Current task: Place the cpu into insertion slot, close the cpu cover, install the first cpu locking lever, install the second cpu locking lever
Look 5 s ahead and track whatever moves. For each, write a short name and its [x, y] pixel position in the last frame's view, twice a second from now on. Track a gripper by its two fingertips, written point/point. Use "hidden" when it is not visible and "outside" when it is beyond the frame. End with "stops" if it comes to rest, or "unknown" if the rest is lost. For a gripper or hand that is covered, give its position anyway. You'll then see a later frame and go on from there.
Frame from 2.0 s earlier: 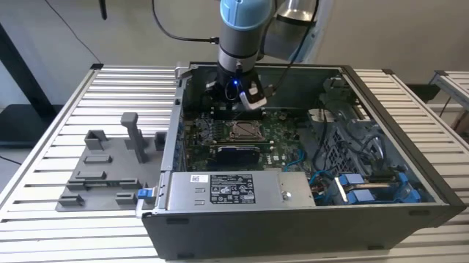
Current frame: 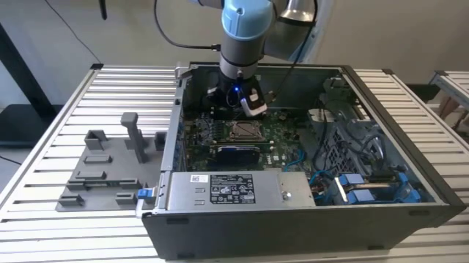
gripper: [230, 114]/[230, 114] [230, 115]/[230, 115] [230, 116]/[230, 116] [231, 117]/[230, 117] [231, 117]/[231, 117] [232, 118]/[231, 118] [232, 118]/[232, 118] [234, 118]/[234, 118] [236, 119]/[235, 119] stops

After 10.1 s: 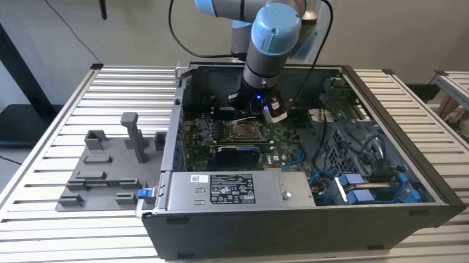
gripper: [247, 118]/[247, 118] [246, 115]/[246, 115] [242, 112]/[242, 112] [238, 110]/[238, 110] [235, 110]/[235, 110] [233, 111]/[233, 111] [232, 112]/[232, 112] [232, 114]/[232, 114] stops

